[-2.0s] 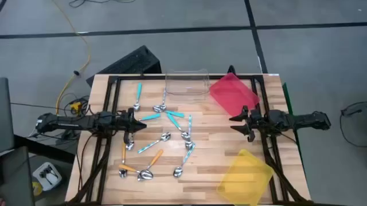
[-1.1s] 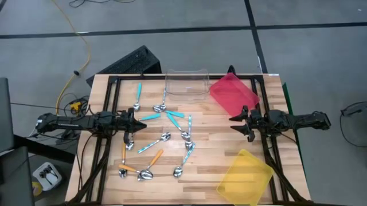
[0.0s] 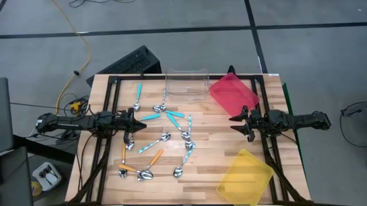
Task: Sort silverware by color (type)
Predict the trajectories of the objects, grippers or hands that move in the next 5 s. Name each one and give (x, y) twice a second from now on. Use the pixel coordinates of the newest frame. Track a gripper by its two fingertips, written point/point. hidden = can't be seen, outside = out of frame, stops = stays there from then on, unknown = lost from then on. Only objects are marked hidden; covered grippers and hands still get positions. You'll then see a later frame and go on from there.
robot's left gripper: (147, 126)/(147, 127) (147, 126)/(147, 127) (147, 126)/(147, 127) (147, 125)/(147, 126) (147, 122)/(147, 123) (145, 118)/(145, 118) (143, 108)/(143, 108) (143, 108)/(143, 108) (142, 108)/(142, 109) (141, 110)/(138, 118) (140, 135)/(138, 145)
robot's right gripper: (230, 127)/(229, 120) (230, 127)/(229, 119) (230, 127)/(229, 120) (233, 122)/(231, 115) (232, 121)/(231, 114) (232, 114)/(232, 108) (232, 112)/(233, 105) (231, 112)/(233, 106) (231, 112)/(233, 105) (238, 105)/(240, 96) (222, 109)/(225, 99)

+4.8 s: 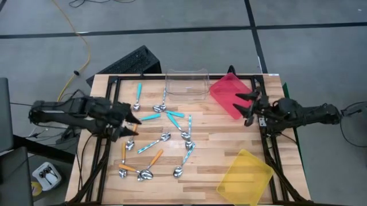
orange-handled spoon: (137, 171) (137, 171) (137, 171) (137, 171) (137, 171) (138, 169) (140, 167) (145, 158) (150, 150) (154, 146) (155, 146)
robot's left gripper: (141, 125)/(139, 135) (137, 147)/(135, 158) (133, 161)/(131, 172) (138, 164)/(136, 175) (138, 164)/(135, 174) (137, 164)/(136, 170) (137, 167)/(136, 168) (140, 166)/(139, 167) (149, 152)/(149, 153) (161, 145)/(160, 147) (164, 142)/(163, 143)
robot's right gripper: (231, 105)/(234, 95) (212, 114)/(215, 104) (206, 117)/(208, 107) (205, 117)/(208, 107) (205, 117)/(208, 107) (206, 117)/(208, 107) (206, 117)/(208, 107) (205, 117)/(208, 107) (204, 120)/(206, 110) (193, 124)/(194, 113) (190, 134)/(190, 122)

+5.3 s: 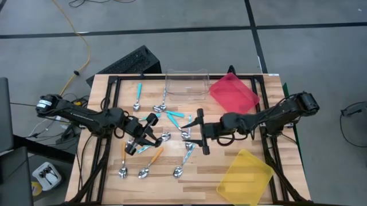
orange-handled spoon: (154, 142) (158, 142) (161, 142) (162, 142) (162, 141) (163, 141) (164, 141) (167, 139) (196, 139) (227, 152) (239, 165)
robot's left gripper: (160, 143)/(159, 145) (163, 142)/(162, 144) (164, 144)/(163, 145) (164, 143)/(163, 144) (164, 142)/(164, 143) (165, 142)/(164, 143) (165, 140)/(165, 142) (166, 137)/(162, 145) (164, 131)/(161, 140) stops
robot's right gripper: (182, 141)/(181, 129) (180, 141)/(177, 129) (176, 144)/(173, 133) (173, 147)/(169, 136) (172, 145)/(169, 134) (171, 138)/(170, 133) (172, 136)/(172, 136) (174, 132)/(174, 132) (211, 128)/(211, 127) (242, 137)/(242, 137) (249, 162)/(249, 162)

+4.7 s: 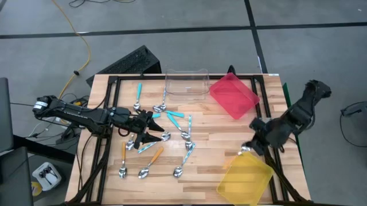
orange-handled spoon: (236, 158) (240, 170) (243, 178) (242, 175) (239, 171) (237, 171) stops
robot's left gripper: (164, 131)/(162, 139) (164, 131)/(162, 139) (165, 128)/(163, 136) (165, 128)/(163, 136) (165, 128)/(163, 136) (165, 128)/(163, 136) (165, 128)/(163, 137) (155, 118)/(157, 125) (153, 109)/(156, 116) (148, 109)/(151, 116) (148, 112)/(151, 118)
robot's right gripper: (247, 147)/(247, 147) (253, 167)/(253, 166) (252, 168)/(252, 168) (252, 164)/(252, 163) (250, 159)/(251, 158) (249, 160)/(252, 158) (245, 167)/(248, 164) (226, 160)/(226, 157) (217, 151)/(216, 147) stops

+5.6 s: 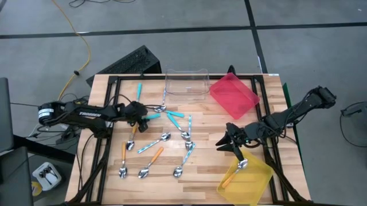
teal-handled spoon: (144, 118) (148, 117) (153, 115) (157, 112) (159, 107) (161, 102) (165, 102) (169, 105) (171, 107) stops
robot's left gripper: (145, 116)/(148, 121) (146, 118)/(147, 119) (153, 117)/(153, 117) (161, 112)/(162, 113) (163, 103)/(163, 104) (162, 99)/(163, 100) (168, 101)/(168, 102) (173, 105)/(174, 106) stops
robot's right gripper: (217, 150)/(216, 146) (216, 149)/(215, 145) (216, 149)/(215, 144) (214, 143)/(214, 138) (213, 124)/(215, 118) (199, 113)/(204, 105) (180, 110)/(185, 101) (174, 109)/(178, 100) (176, 112)/(180, 102) (175, 107)/(179, 98) (175, 103)/(178, 98)

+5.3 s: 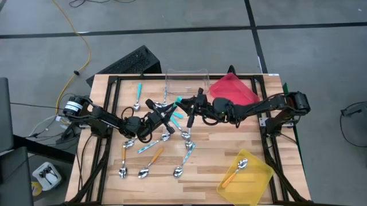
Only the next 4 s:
teal-handled spoon: (173, 107) (175, 105) (197, 94) (220, 86) (234, 87) (237, 89) (238, 91) (238, 93) (238, 94)
robot's left gripper: (176, 106)/(176, 107) (174, 104)/(178, 110) (172, 105)/(178, 113) (170, 108)/(176, 117) stops
robot's right gripper: (176, 102)/(177, 99) (176, 101)/(177, 99) (189, 90)/(190, 88) (225, 75)/(227, 74) (232, 81)/(233, 80) (233, 82)/(234, 81) (232, 88)/(233, 87) stops

